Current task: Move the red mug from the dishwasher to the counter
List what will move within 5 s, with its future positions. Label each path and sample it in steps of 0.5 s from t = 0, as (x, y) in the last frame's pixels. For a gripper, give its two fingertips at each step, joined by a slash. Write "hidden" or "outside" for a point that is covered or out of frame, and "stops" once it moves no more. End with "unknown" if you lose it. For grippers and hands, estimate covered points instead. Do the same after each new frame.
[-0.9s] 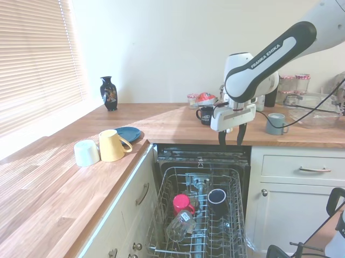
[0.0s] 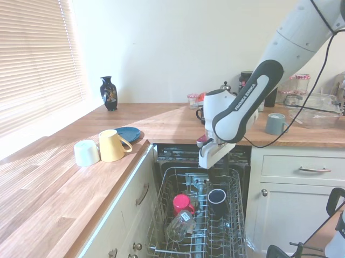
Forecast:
red mug: (183, 205) (183, 205) (183, 205) (183, 205) (183, 206) (183, 207) (182, 207) (182, 207) (182, 207) (183, 199) (180, 159)
robot gripper: (213, 182)/(226, 174) (206, 192)/(217, 181) (198, 202)/(208, 189) (193, 211)/(201, 196) (190, 217)/(198, 203) (187, 220)/(195, 207) (186, 220)/(194, 207) (186, 218)/(191, 206) (186, 213)/(189, 204) (189, 202)/(189, 193) (188, 163)/(184, 155)

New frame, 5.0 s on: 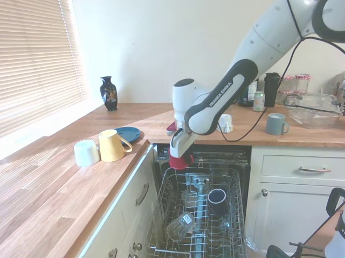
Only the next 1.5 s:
red mug: (180, 159) (190, 143) (199, 127) (201, 128)
robot gripper: (188, 163)/(184, 155) (196, 148)/(192, 141) (204, 133)/(199, 127) (205, 134)/(204, 127)

